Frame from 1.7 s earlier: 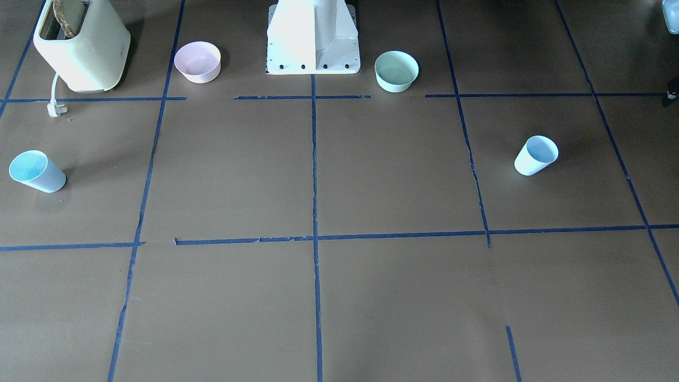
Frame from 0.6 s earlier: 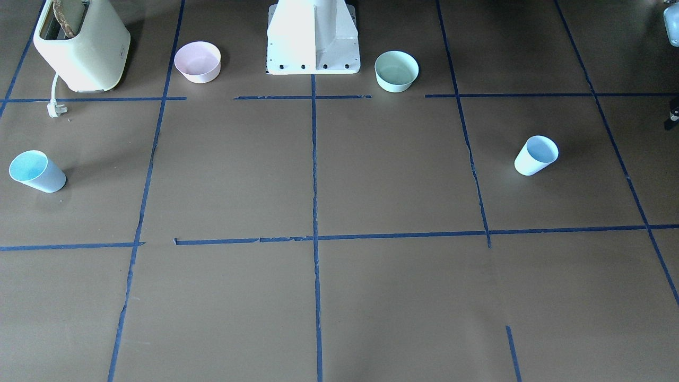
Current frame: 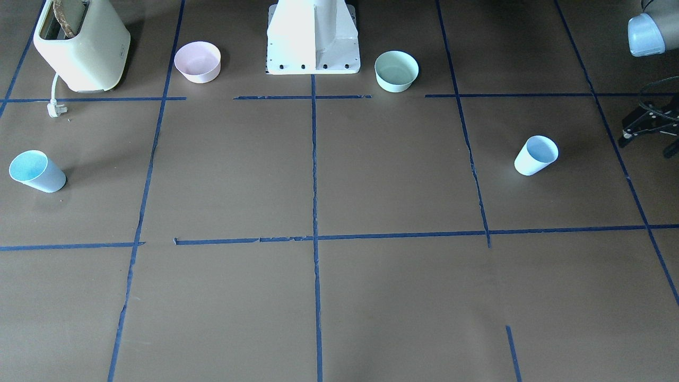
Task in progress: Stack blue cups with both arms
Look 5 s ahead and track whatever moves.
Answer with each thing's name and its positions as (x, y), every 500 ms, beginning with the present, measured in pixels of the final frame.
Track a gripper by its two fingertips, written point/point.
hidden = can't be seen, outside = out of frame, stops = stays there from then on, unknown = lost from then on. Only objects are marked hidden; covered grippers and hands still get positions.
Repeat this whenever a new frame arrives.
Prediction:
pale blue cup: (536, 155) (536, 155) (536, 155) (522, 157) (496, 162) (448, 169) (345, 180) (314, 177) stops
robot's left gripper: (662, 156)/(621, 146) (599, 153)/(563, 149) (574, 153)/(541, 151) (555, 155)/(539, 154) (529, 157)/(527, 157) (463, 169)/(461, 169) (358, 179)/(357, 179) (325, 177)/(323, 177) (333, 174)/(317, 175) (398, 170)/(360, 167) (572, 188)/(529, 177)

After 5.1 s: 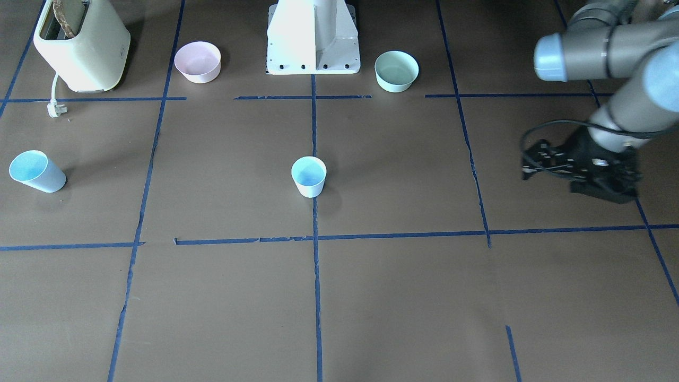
blue cup: (38, 172) (38, 172) (38, 172) (38, 172) (39, 172) (45, 174) (62, 177) (129, 181) (203, 172) (277, 164) (309, 167)
robot's left gripper: (633, 186)/(589, 174) outside outside outside outside outside outside stops
robot's right gripper: outside outside outside (29, 170)/outside (41, 173)/(7, 176) (38, 175)/(31, 176) (68, 181)/(66, 182) (181, 183)/(179, 182) (279, 161)/(277, 160) (300, 155)/(299, 155) (302, 154)/(294, 152)

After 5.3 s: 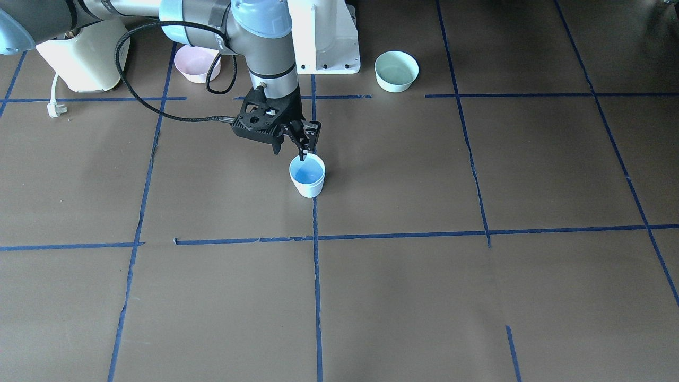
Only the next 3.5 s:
robot's left gripper: outside outside outside outside outside outside outside/(675, 113) outside/(670, 114)
robot's right gripper: (306, 156)/(283, 151) (229, 187)/(185, 183) (49, 194)/(1, 201) outside outside stops

